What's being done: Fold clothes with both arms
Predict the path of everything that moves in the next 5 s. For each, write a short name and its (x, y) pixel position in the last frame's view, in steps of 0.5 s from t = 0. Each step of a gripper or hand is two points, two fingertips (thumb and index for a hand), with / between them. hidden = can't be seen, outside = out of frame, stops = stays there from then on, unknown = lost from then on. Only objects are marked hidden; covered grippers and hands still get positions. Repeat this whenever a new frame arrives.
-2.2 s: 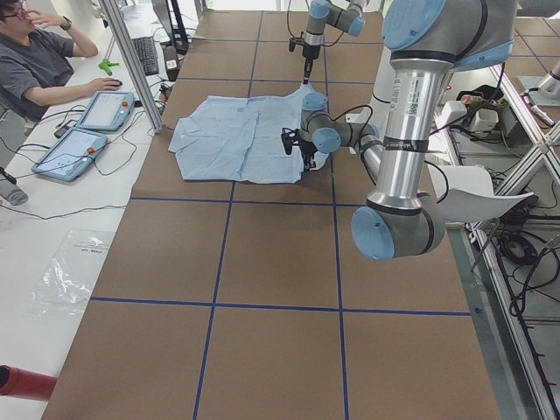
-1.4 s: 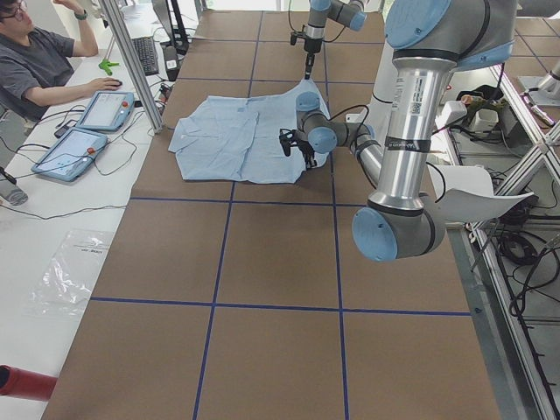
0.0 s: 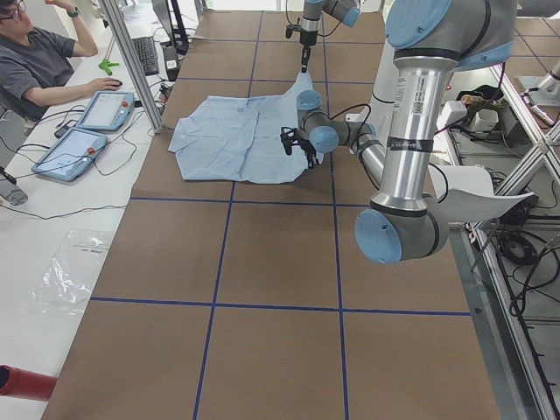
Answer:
light blue shirt: (248, 136) (241, 137) (233, 137) (226, 137) (221, 137) stops
hand on the left: (47, 3)/(45, 0) (42, 9)/(37, 5) (36, 15)/(28, 9) (33, 17)/(24, 10) stops
robot's left gripper: (311, 168)/(311, 168) (303, 163)/(303, 163) (279, 156)/(279, 156) (254, 149)/(254, 149) (224, 148)/(224, 148) (201, 152)/(201, 152) (194, 161)/(194, 161) (199, 162)/(198, 160) (202, 167)/(195, 151) (205, 164)/(198, 145) (209, 157)/(201, 138)
robot's right gripper: (304, 72)/(304, 72) (300, 70)/(300, 70) (283, 67)/(283, 67) (259, 63)/(259, 63) (241, 66)/(241, 66) (226, 71)/(226, 71) (216, 81)/(216, 81) (215, 86)/(215, 86) (221, 88)/(223, 84) (243, 96)/(246, 89) (253, 98)/(256, 90)

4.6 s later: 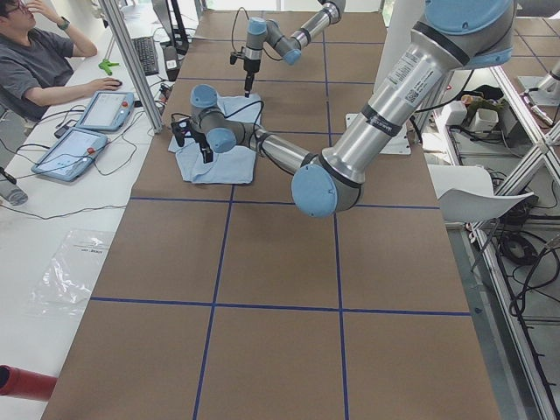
light blue shirt: (218, 141) (218, 141) (218, 141) (224, 136) (235, 128) (247, 119) (263, 115) (281, 113) (299, 111) (305, 110) (305, 110)
hand on the left: (31, 11)/(23, 6) (32, 13)/(24, 8) (33, 16)/(25, 10) (34, 17)/(26, 13) (35, 19)/(27, 17) (36, 21)/(28, 20) (34, 21)/(26, 19) (31, 21)/(23, 16) stops
robot's left gripper: (206, 162)/(199, 144) (209, 157)/(201, 138) (210, 160)/(202, 141) (209, 161)/(202, 143) (209, 159)/(202, 141) (213, 159)/(206, 141) (218, 158)/(210, 139) (224, 153)/(216, 134) (248, 149)/(242, 131) (276, 145)/(269, 130) (278, 147)/(271, 135)
robot's right gripper: (247, 97)/(249, 90) (254, 98)/(256, 90) (254, 100)/(256, 93) (255, 99)/(256, 96) (259, 91)/(259, 91) (284, 72)/(284, 72) (332, 73)/(332, 73) (358, 80)/(355, 78) (331, 75)/(326, 73) (307, 67)/(305, 65) (303, 66)/(301, 65)

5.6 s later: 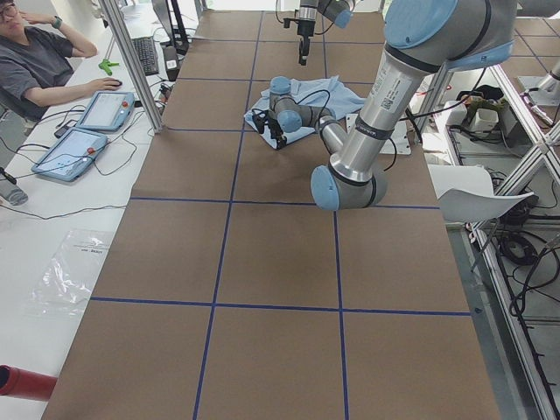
light blue shirt: (305, 109) (305, 108) (300, 112) (285, 120) (265, 127) (260, 130) stops
robot's left gripper: (279, 149)/(273, 139) (279, 143)/(279, 142) (270, 139)/(269, 139) (234, 147)/(234, 147) (206, 146)/(206, 146) (199, 149)/(198, 147) (205, 152)/(202, 137) (223, 158)/(220, 138) (238, 159)/(235, 138) stops
robot's right gripper: (303, 66)/(301, 64) (302, 65)/(300, 64) (301, 65)/(299, 63) (299, 65)/(297, 63) (297, 66)/(295, 64) (295, 67)/(294, 65) (292, 80)/(290, 76) (292, 108)/(289, 98) (291, 129)/(288, 116) stops

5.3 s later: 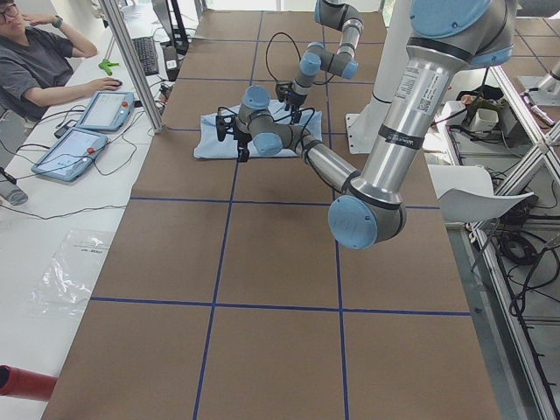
robot's left gripper: (239, 161)/(236, 141) (239, 160)/(236, 140) (241, 159)/(237, 139) (246, 154)/(242, 134) (247, 151)/(244, 131) (248, 151)/(244, 132) (248, 151)/(244, 132) (248, 151)/(244, 131) (248, 150)/(244, 130) (248, 150)/(244, 130) (267, 149)/(262, 130)
robot's right gripper: (291, 125)/(287, 111) (293, 125)/(288, 111) (293, 123)/(288, 109) (288, 109)/(282, 95) (285, 99)/(279, 86) (300, 111)/(293, 99) (308, 116)/(300, 104) (306, 117)/(298, 105) (294, 106)/(288, 93) (287, 92)/(282, 79) (288, 89)/(283, 77)

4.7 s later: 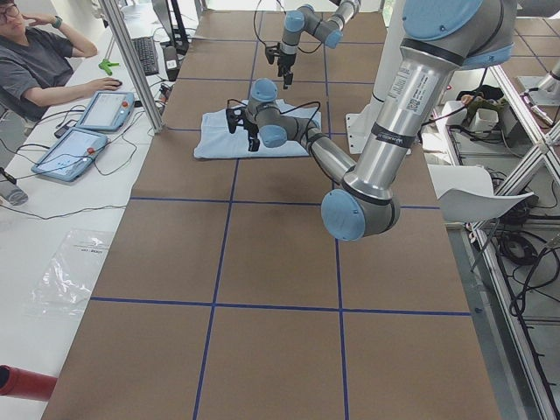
robot's left gripper: (250, 150)/(246, 130) (289, 147)/(283, 130) (320, 150)/(311, 136) (326, 154)/(318, 142) (327, 154)/(320, 145) (322, 154)/(316, 144) (323, 155)/(316, 145) (323, 155)/(317, 146) (320, 150)/(320, 149) (317, 145)/(317, 144) (317, 143)/(316, 143)
robot's right gripper: (286, 89)/(280, 77) (292, 89)/(288, 79) (301, 92)/(298, 83) (302, 93)/(300, 84) (302, 93)/(300, 84) (302, 93)/(300, 84) (302, 93)/(299, 84) (302, 93)/(300, 84) (302, 93)/(299, 84) (304, 97)/(303, 87) (313, 110)/(315, 100)

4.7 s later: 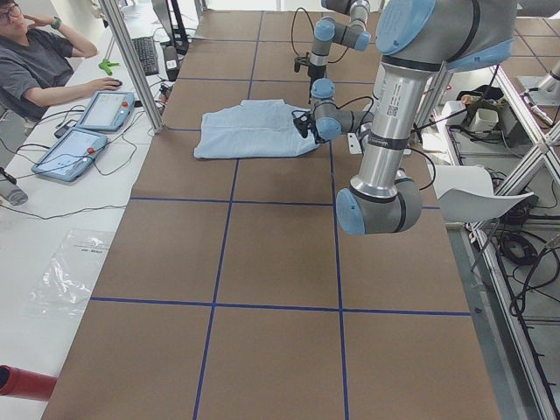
light blue shirt: (258, 130) (258, 130) (258, 130) (258, 130) (258, 130) (258, 130) (258, 130) (258, 130) (257, 130) (268, 130) (283, 130)
robot's left gripper: (317, 143)/(317, 143) (316, 144)/(316, 144) (316, 144)/(315, 144) (315, 144)/(314, 144) (314, 144)/(314, 144) (314, 144)/(313, 144) (312, 144)/(312, 143) (312, 143)/(311, 143) (312, 139)/(312, 139) (323, 127)/(323, 127) (353, 113)/(352, 112)
robot's right gripper: (310, 103)/(310, 93) (313, 114)/(317, 104) (314, 118)/(320, 108) (315, 120)/(321, 110) (316, 121)/(321, 110) (316, 120)/(320, 112) (317, 120)/(320, 114) (317, 117)/(317, 117) (315, 113)/(315, 113) (321, 101)/(321, 101) (342, 89)/(342, 89)

